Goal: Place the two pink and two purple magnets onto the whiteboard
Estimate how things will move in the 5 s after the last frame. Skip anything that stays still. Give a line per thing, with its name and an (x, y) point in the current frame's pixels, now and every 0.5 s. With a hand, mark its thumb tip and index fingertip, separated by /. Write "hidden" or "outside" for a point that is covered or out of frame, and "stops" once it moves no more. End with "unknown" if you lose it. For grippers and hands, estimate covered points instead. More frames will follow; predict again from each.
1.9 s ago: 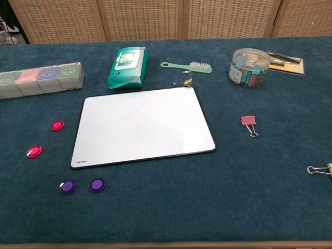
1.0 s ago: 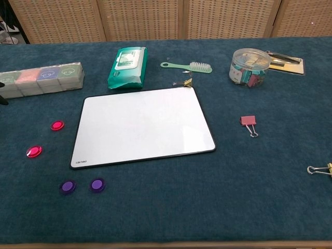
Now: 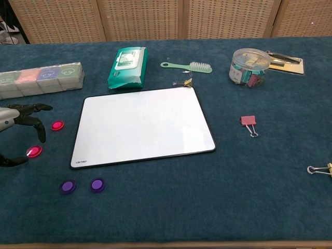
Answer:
pink round magnet: (34, 151) (34, 151) (31, 152) (48, 135) (84, 129) (88, 134) stops
silver and black robot hand: (28, 159)/(43, 142) (30, 160)/(44, 144) (29, 160)/(39, 146) (46, 142)/(56, 130) (81, 136)/(90, 124) (86, 141)/(95, 129) (64, 131)/(83, 102) (49, 135)/(66, 113) (50, 133)/(64, 119) (52, 131)/(64, 120) (55, 132)/(64, 123)

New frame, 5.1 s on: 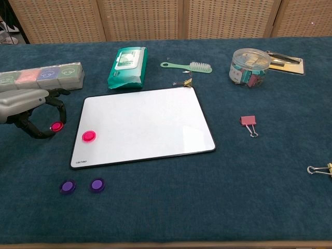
pink round magnet: (57, 127) (57, 120) (86, 112) (88, 117) (89, 119) (89, 120) hidden (89, 120) stops
silver and black robot hand: (55, 133)/(64, 123) (56, 126)/(64, 117) (85, 118)/(93, 109) (87, 123)/(95, 114) (85, 123)/(97, 108) (85, 129)/(103, 111) (83, 167)/(108, 148) (84, 185)/(110, 167) (88, 192)/(113, 174) (90, 193)/(113, 177) (88, 191)/(104, 180)

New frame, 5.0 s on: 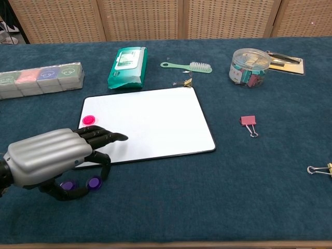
purple round magnet: (94, 183) (102, 144) (114, 130) (117, 131) (118, 133) stops
silver and black robot hand: (88, 190)/(103, 180) (97, 151)/(110, 140) (111, 136)/(120, 126) (115, 137)/(124, 128) (116, 139)/(126, 129) (112, 137)/(131, 116) (84, 166)/(110, 146) (62, 187)/(90, 167) (59, 195)/(86, 176) (64, 193)/(88, 179) (65, 192)/(85, 181)

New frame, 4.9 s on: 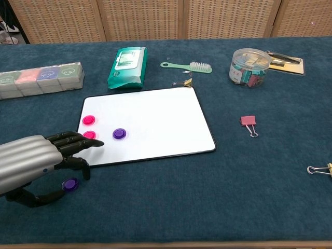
purple round magnet: (71, 185) (69, 186) (68, 182) (74, 154) (100, 111) (114, 109) (118, 115) (117, 117) (116, 119) stops
silver and black robot hand: (65, 192)/(87, 179) (64, 193)/(80, 185) (63, 189)/(79, 181) (69, 161)/(85, 153) (98, 117)/(109, 110) (113, 114)/(122, 107) (117, 120)/(126, 113) (115, 122)/(125, 116) (114, 123)/(123, 117) (106, 119)/(116, 108) (77, 100)/(87, 65)

